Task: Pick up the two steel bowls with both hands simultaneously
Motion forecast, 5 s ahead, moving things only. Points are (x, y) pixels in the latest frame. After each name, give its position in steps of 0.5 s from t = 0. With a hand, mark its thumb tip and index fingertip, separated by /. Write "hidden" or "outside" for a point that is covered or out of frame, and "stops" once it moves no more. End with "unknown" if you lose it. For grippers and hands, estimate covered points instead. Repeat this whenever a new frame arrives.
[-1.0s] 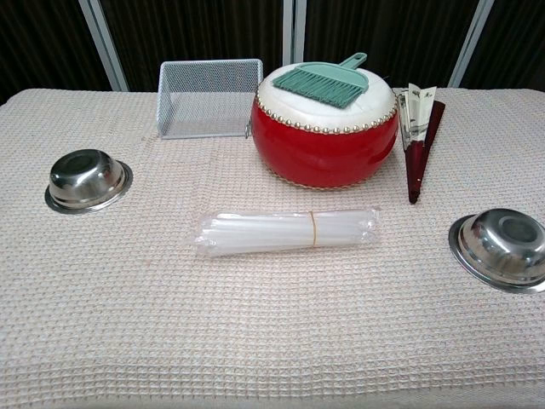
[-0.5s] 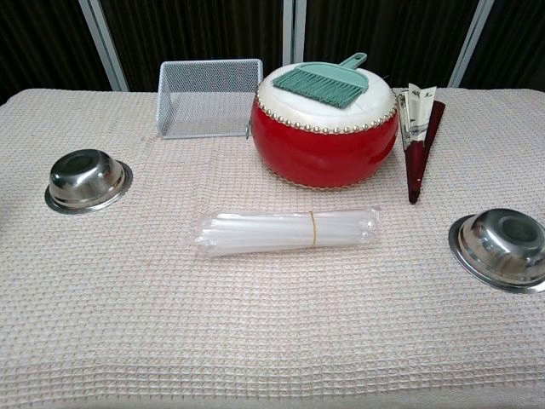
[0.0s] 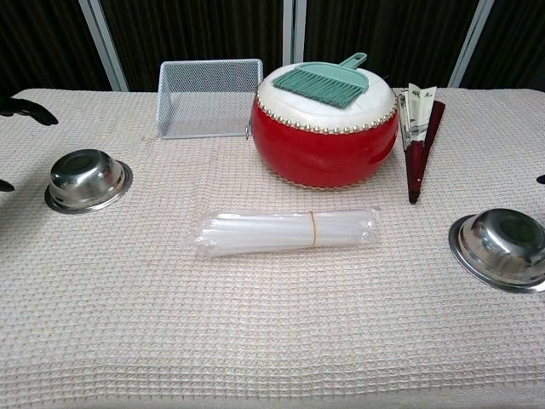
steel bowl: (89, 181) (89, 181) (89, 181) (86, 184) (76, 140) hidden (129, 17) (160, 15) (192, 14) (58, 24) (21, 155)
steel bowl: (502, 250) (502, 250) (498, 245) (496, 243) (502, 204) (529, 54) (356, 24) (287, 15) (244, 9) (351, 32) (508, 204)
left robot hand: (13, 188)/(56, 122) (49, 195)/(88, 143) (80, 194)/(118, 146) (83, 201)/(115, 162) (72, 158)/(100, 111) outside outside outside outside (65, 7)/(47, 0) (4, 179)/(41, 120)
right robot hand: (543, 268)/(537, 180) (520, 274)/(508, 188) (503, 269)/(490, 187) (500, 268)/(485, 201) (509, 228)/(501, 157) outside (313, 10)/(336, 0) (295, 3)/(305, 0) (260, 0)/(266, 0) (344, 36)/(370, 0) (519, 232)/(520, 153)

